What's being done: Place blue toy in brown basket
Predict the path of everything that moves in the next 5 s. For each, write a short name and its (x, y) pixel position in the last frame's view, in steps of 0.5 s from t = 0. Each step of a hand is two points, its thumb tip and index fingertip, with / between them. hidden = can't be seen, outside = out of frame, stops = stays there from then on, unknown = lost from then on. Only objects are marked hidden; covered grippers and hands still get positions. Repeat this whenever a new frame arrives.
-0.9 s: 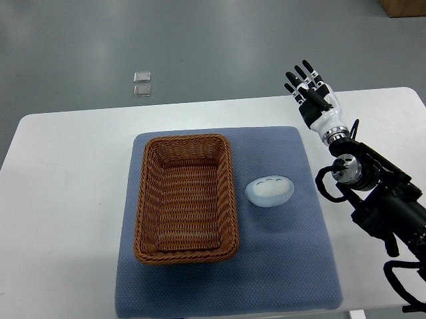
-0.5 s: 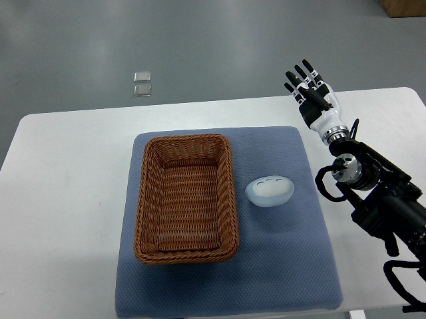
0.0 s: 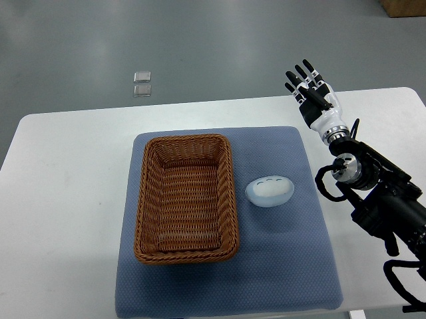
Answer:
light blue plush toy: (270, 191) (270, 191) (270, 191) (270, 191) (270, 191) (270, 191) (270, 192) (271, 194) (274, 191) (263, 159) (223, 145)
black and white robot hand: (300, 89)/(305, 60) (302, 86)/(306, 58) (295, 73)/(300, 33) (283, 75)/(280, 23) (292, 144)/(255, 105) (287, 183)/(241, 153) (283, 200)/(243, 175) (280, 210)/(250, 188) (273, 198)/(255, 182) (262, 166)/(246, 149) (222, 151)/(208, 133)

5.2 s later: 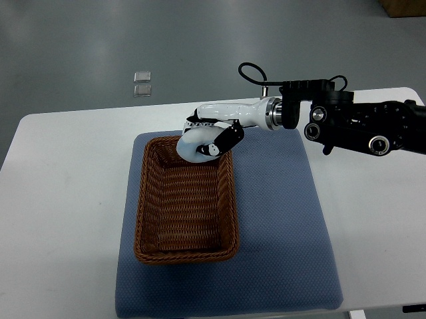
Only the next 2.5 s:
light blue plush toy: (200, 144) (183, 174) (179, 204) (178, 224) (179, 228) (179, 229)
black and white robot hand: (198, 150)/(184, 131) (180, 181)/(167, 161) (180, 179)/(158, 148) (193, 152)/(175, 115) (225, 87)/(231, 51) (259, 82)/(276, 61)

